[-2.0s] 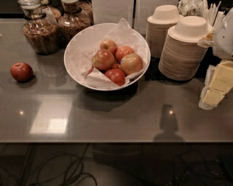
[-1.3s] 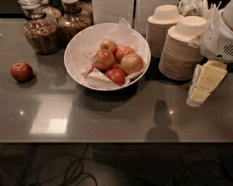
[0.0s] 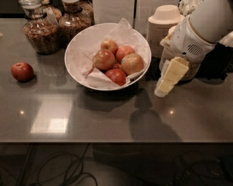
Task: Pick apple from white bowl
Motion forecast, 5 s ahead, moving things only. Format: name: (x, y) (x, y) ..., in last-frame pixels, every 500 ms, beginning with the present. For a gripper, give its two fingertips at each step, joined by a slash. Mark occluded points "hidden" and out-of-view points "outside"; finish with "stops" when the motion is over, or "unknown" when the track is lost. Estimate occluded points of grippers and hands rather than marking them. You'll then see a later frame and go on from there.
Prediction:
robot gripper with yellow fingers: (159, 94)/(162, 43) (148, 90)/(153, 41) (141, 89)/(147, 41) (134, 87)/(141, 39) (127, 79)/(134, 32) (121, 71)/(126, 25) (115, 68)/(121, 23) (110, 71)/(117, 28) (106, 73)/(112, 33) (102, 73)/(109, 37) (99, 74)/(107, 42)

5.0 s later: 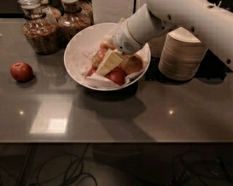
red-yellow apple: (103, 60) (103, 60) (103, 60) (103, 59) (103, 59) (103, 59) (103, 59) (103, 53) (103, 48) (104, 45) (108, 47)
robot gripper with yellow fingers: (99, 74)/(107, 42) (99, 74)/(106, 44) (99, 74)/(104, 47) (99, 73)/(103, 49) (99, 72)/(102, 51) (99, 72)/(102, 51) (99, 72)/(102, 52) (99, 66)/(102, 46) (98, 60)/(102, 40) (100, 57)/(103, 37) (105, 60)/(108, 37)

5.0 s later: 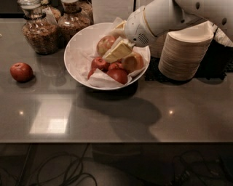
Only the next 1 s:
red-yellow apple: (108, 47) (110, 48) (111, 50)
robot gripper with yellow fingers: (105, 60)/(108, 37) (108, 62)/(110, 38) (110, 64)/(112, 39)

